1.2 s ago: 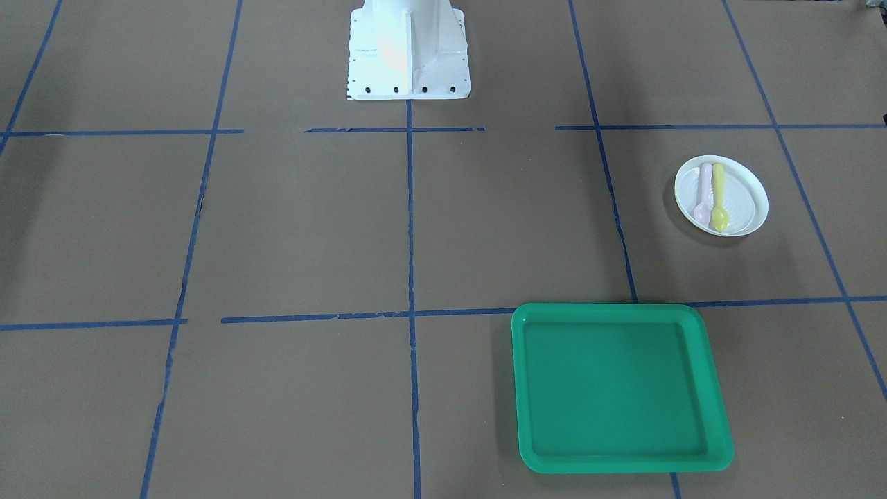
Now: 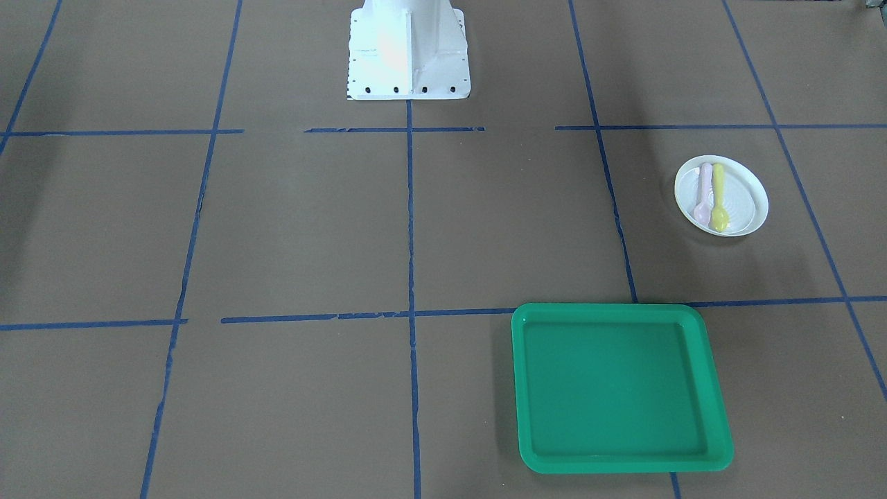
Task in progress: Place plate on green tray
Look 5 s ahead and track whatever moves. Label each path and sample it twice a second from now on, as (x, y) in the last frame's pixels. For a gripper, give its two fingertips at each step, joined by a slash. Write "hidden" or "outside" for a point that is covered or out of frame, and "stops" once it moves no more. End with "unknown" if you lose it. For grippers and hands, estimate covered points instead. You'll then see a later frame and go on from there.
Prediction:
white plate: (721, 195) (721, 195) (721, 195) (721, 195) (721, 195) (721, 195) (709, 197) (695, 199) (673, 251) (650, 311) (634, 356)
pink spoon: (704, 194) (704, 194) (704, 194) (704, 194) (704, 194) (704, 194) (692, 197) (677, 200) (656, 255) (633, 318) (618, 366)
yellow spoon: (719, 197) (719, 197) (719, 197) (719, 197) (719, 197) (719, 197) (709, 199) (696, 202) (674, 253) (650, 313) (632, 358)
robot's left gripper: outside (881, 172)/(839, 170) (824, 188)/(786, 189) (795, 196)/(757, 196) (783, 196)/(747, 196) (777, 197)/(747, 197) (773, 198)/(749, 197) (744, 198)/(743, 198) (685, 210)/(684, 210) (662, 282)/(661, 282) (668, 325)/(667, 326)

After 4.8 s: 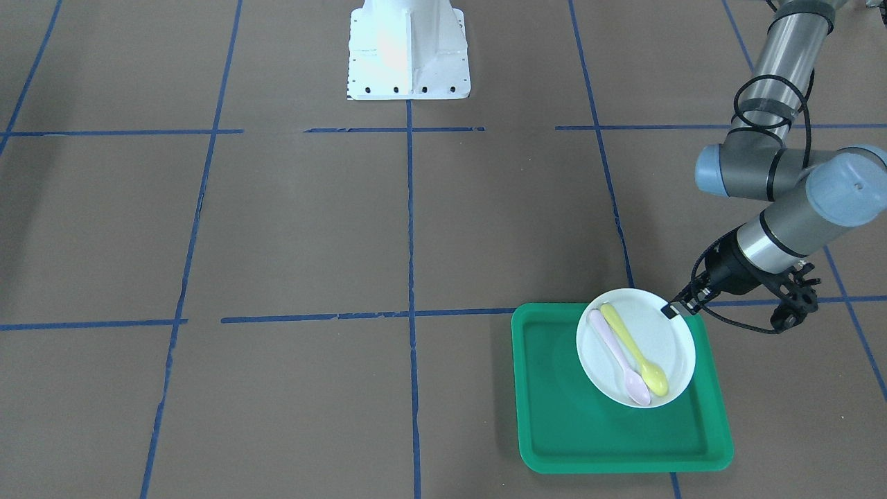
white plate: (636, 348) (631, 369) (625, 390) (622, 401) stops
pink spoon: (619, 358) (614, 379) (609, 401) (607, 412) stops
yellow spoon: (635, 351) (629, 371) (622, 391) (619, 401) stops
robot's left gripper: (667, 312)/(666, 313) (664, 349)/(663, 349) (667, 352)/(658, 362) (739, 311)/(701, 324) (866, 252)/(815, 249) outside outside outside outside outside outside

